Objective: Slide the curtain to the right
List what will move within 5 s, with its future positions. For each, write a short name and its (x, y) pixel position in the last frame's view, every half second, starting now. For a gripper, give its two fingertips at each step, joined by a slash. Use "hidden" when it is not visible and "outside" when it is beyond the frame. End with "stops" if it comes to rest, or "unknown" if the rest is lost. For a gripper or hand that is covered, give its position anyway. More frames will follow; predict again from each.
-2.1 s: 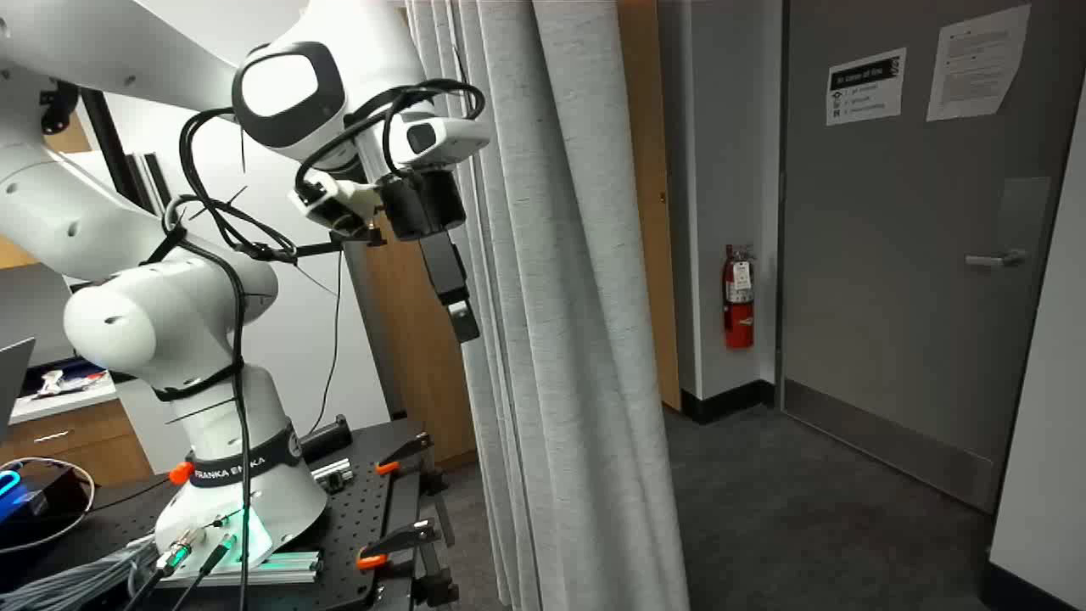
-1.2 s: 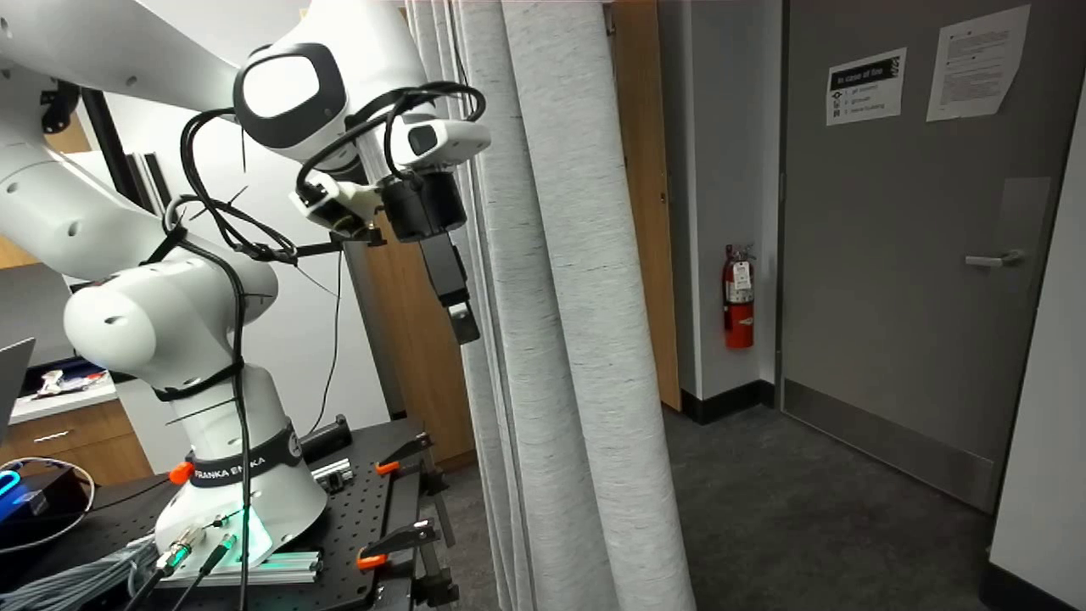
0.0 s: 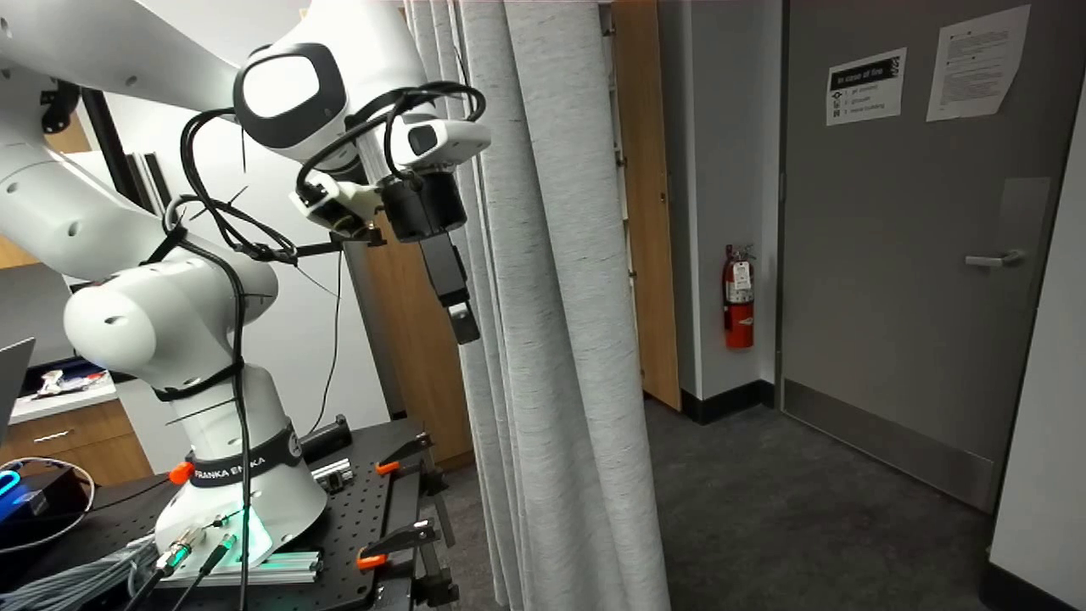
gripper: (471, 340)/(470, 333) (471, 340)/(470, 333) (503, 302)/(489, 305) (550, 236)/(525, 241) (577, 204)/(546, 206) (579, 206)/(550, 209) (579, 194)/(545, 201) (572, 172)/(535, 176) (576, 123)/(538, 132) (589, 52)/(552, 73) (605, 45)/(582, 59)

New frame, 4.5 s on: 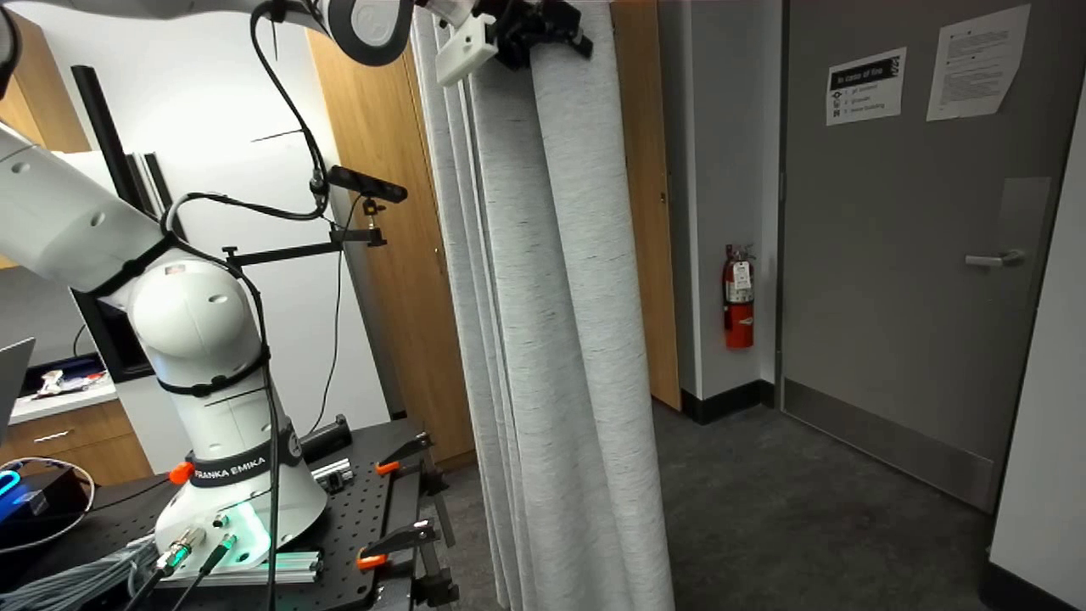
light grey curtain: (546, 302) (560, 302) (574, 302) (600, 302) (670, 302) (756, 302) (793, 305) (813, 305) (820, 305) (805, 305) (749, 301)
gripper: (590, 49)/(553, 70) (606, 46)/(585, 59) (627, 46)/(626, 47) outside outside outside outside outside outside outside outside

